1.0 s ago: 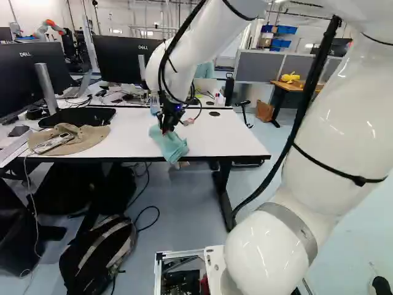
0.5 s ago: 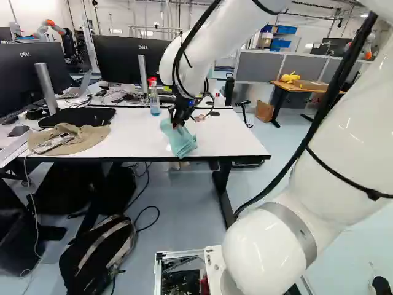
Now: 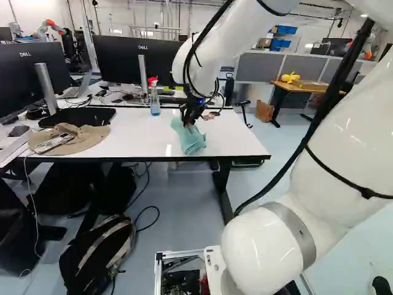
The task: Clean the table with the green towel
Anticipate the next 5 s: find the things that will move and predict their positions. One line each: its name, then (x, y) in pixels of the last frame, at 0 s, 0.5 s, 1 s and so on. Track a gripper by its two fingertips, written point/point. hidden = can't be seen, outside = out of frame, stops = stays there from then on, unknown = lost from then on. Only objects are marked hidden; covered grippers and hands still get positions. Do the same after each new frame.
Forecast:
green towel: (189, 136) (198, 133) (207, 130) (216, 130) (224, 129) (233, 129) (236, 130) (233, 135) stops
robot's right gripper: (185, 127)/(188, 127) (194, 125)/(198, 124) (204, 123)/(207, 123) (212, 122)/(216, 122) (221, 121)/(224, 121) (230, 121)/(233, 121) (233, 121)/(237, 121) (225, 118)/(247, 121) (224, 116)/(249, 118) (221, 112)/(246, 115) (212, 113)/(237, 114)

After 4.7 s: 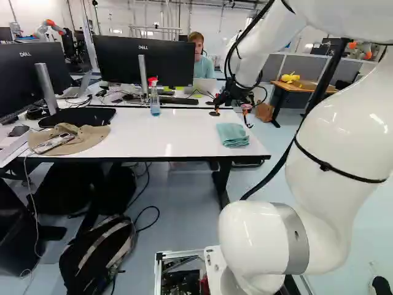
robot's right gripper: (217, 113)/(242, 115) (208, 113)/(233, 114) (199, 114)/(224, 114) (193, 114)/(218, 114) (193, 115)/(218, 114) (193, 117)/(218, 116) (194, 120)/(219, 119) (196, 124)/(220, 123) (198, 128)/(222, 127) (199, 131)/(225, 131) (201, 133)/(227, 133)

